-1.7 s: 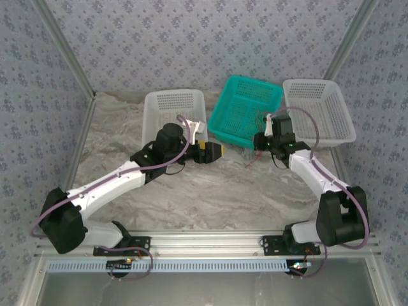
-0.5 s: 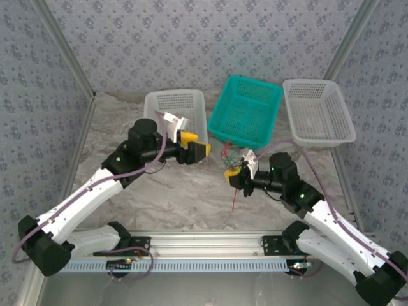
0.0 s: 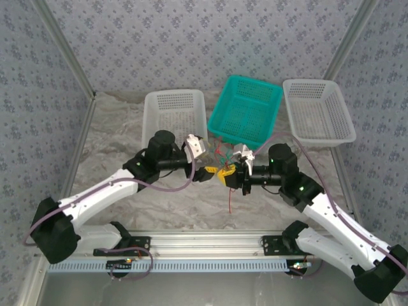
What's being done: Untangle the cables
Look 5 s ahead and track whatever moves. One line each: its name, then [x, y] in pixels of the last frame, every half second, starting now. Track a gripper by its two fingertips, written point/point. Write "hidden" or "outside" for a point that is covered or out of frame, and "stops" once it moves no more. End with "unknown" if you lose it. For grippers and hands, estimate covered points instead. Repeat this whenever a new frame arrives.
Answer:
red cable: [226, 171] [225, 166] [224, 162] [228, 165] [227, 161] [224, 153] [235, 128] [241, 107] [254, 104] [246, 117] [245, 113]
thin red cable: [224, 157] [227, 161] [227, 167] [215, 183] [211, 190] stops
green cable: [228, 160] [230, 162] [231, 167] [227, 181] [226, 186] stops
green cable: [226, 159] [228, 161] [228, 164] [221, 176] [219, 181] stops
robot's left gripper: [210, 147]/[217, 168] [219, 137]/[220, 137] [202, 132]/[203, 133] [210, 152]/[211, 152] [208, 150]/[209, 151] [204, 136]/[204, 137] [193, 111]/[193, 112] [209, 82]/[209, 82] [232, 78]/[232, 79] [227, 85]/[240, 89] [232, 70]/[246, 77]
robot's right gripper: [218, 177]/[218, 175] [218, 176]/[219, 175] [228, 178]/[229, 177] [228, 184]/[247, 180] [220, 176]/[235, 164] [216, 169]/[223, 164] [232, 165]/[237, 164] [261, 141]/[277, 145] [272, 150]/[290, 156] [267, 153]/[285, 159] [259, 156]/[277, 160]

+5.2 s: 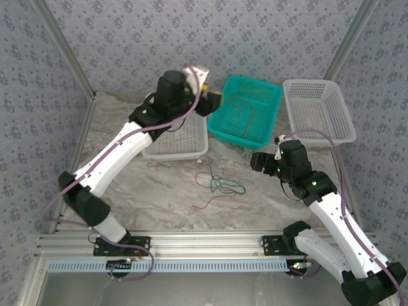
thin red cable: [211, 189] [211, 189] [211, 189] [211, 189] [211, 189] [210, 190] [207, 194] [209, 185] [217, 163] [228, 137] [240, 129]
robot's left gripper: [208, 89]/[221, 96] [187, 152]/[199, 153] [191, 174]/[202, 173] [193, 174]/[202, 173] [195, 177]/[203, 177] [193, 180]/[198, 180] [196, 179]/[197, 179] [203, 160]/[203, 160] [208, 139]/[208, 139] [215, 124]/[215, 125] [209, 124]/[222, 129]
robot's right gripper: [254, 158]/[273, 161] [237, 164]/[254, 165] [217, 184]/[237, 179] [215, 187]/[235, 181] [219, 180]/[240, 175] [223, 178]/[244, 174] [223, 178]/[244, 174] [223, 176]/[244, 171] [218, 173]/[237, 166] [224, 162]/[234, 158] [240, 150]/[240, 150]

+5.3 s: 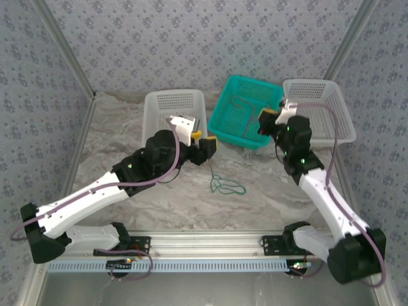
thin red cable: [254, 119] [247, 110] [238, 117] stops
green cable: [228, 187] [228, 187] [228, 187] [228, 187] [228, 187] [227, 187] [226, 186] [227, 183] [226, 180] [225, 179] [226, 176]
green cable: [221, 182] [221, 182] [221, 182] [221, 182] [221, 182] [222, 182] [222, 182] [223, 178] [222, 176] [222, 175] [220, 172]
robot's left gripper: [201, 133]/[215, 138] [191, 149]/[207, 153] [194, 164]/[210, 168] [208, 182]/[221, 184] [211, 179]/[216, 179] [213, 182]/[217, 182] [215, 180]/[216, 180] [222, 170]/[222, 170] [223, 170]/[223, 170] [223, 168]/[223, 168] [207, 164]/[215, 168]
robot's right gripper: [262, 111]/[262, 111] [252, 103]/[257, 105] [249, 129]/[260, 130] [241, 183]/[252, 184] [241, 182]/[251, 184] [240, 181]/[251, 183] [234, 180]/[245, 179] [222, 187]/[231, 177] [221, 177]/[222, 176] [221, 177]/[221, 177] [227, 166]/[227, 165]

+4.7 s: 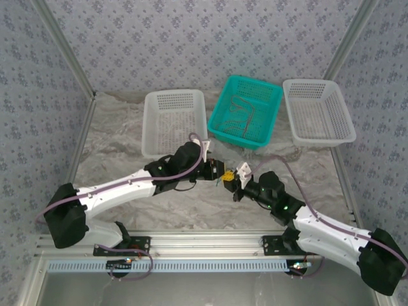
green cable: [225, 179] [227, 174] [229, 167] [240, 174] [256, 161] [257, 155] [269, 143] [290, 126] [311, 109] [308, 110] [302, 115]
green cable: [222, 175] [219, 171] [219, 165] [216, 168] [224, 162] [222, 159] stops
robot's left gripper: [221, 168]/[225, 168] [205, 168]/[213, 175] [215, 171]/[215, 171] [183, 174]/[184, 174] [164, 181]/[165, 182] [157, 184]/[162, 184] [184, 181]/[192, 181] [191, 174]/[204, 177] [202, 169]/[215, 183] [202, 168]/[215, 184] [200, 169]/[213, 185]
robot's right gripper: [221, 176]/[222, 176] [226, 160]/[227, 159] [221, 161]/[221, 161] [263, 142]/[263, 143] [281, 143]/[281, 143] [286, 141]/[287, 141] [273, 133]/[274, 133] [312, 102]/[312, 102] [347, 78]/[347, 79] [342, 90]/[343, 91] [321, 110]/[321, 110]

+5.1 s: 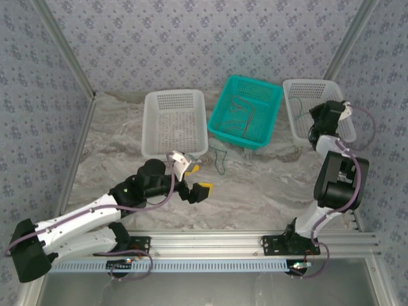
green cable: [219, 157] [219, 157] [219, 157] [219, 157] hidden hidden [228, 157] [226, 161] [226, 164] [226, 158] [229, 153]
robot's left gripper: [199, 169]/[212, 185] [197, 168]/[211, 184] [197, 169]/[211, 183] [205, 165]/[219, 167] [219, 165]/[228, 167] [221, 171]/[225, 172] [224, 170]/[224, 170] [221, 172]/[222, 172] [221, 176]/[221, 176] [214, 161]/[215, 161] [175, 161]/[181, 165]
robot's right gripper: [322, 107]/[323, 109] [320, 104]/[329, 124] [306, 95]/[317, 114] [266, 129]/[286, 139] [266, 135]/[287, 144] [267, 137]/[288, 146] [262, 141]/[282, 145] [233, 171]/[249, 151] [236, 151]/[247, 140] [242, 142]/[242, 142] [248, 136]/[249, 135]

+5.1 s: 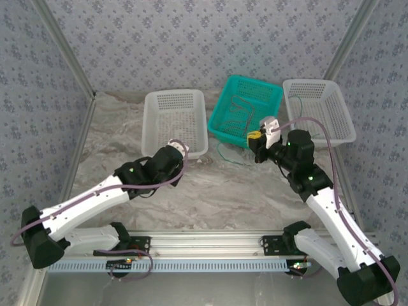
green cable: [230, 152] [226, 148] [226, 147] [226, 147] [226, 147] [216, 151] [203, 156] [213, 140] [278, 76] [298, 88] [307, 119]
robot's left gripper: [172, 161]/[180, 166] [198, 150]/[212, 160] [222, 148]/[224, 149] [218, 142]/[232, 154] [219, 142]/[227, 148] [200, 148]/[201, 148] [173, 157]/[174, 157] [161, 151]/[167, 155] [150, 147]/[173, 160] [153, 155]/[174, 168] [159, 158]/[179, 173]
robot's right gripper: [247, 136]/[248, 135] [243, 137]/[243, 137] [241, 137]/[241, 136] [241, 136]/[241, 136] [240, 135]/[241, 135] [250, 138]/[251, 137] [231, 157]/[232, 156] [233, 150]/[234, 149] [292, 105]/[292, 105] [319, 111]/[320, 112] [309, 111]/[312, 116]

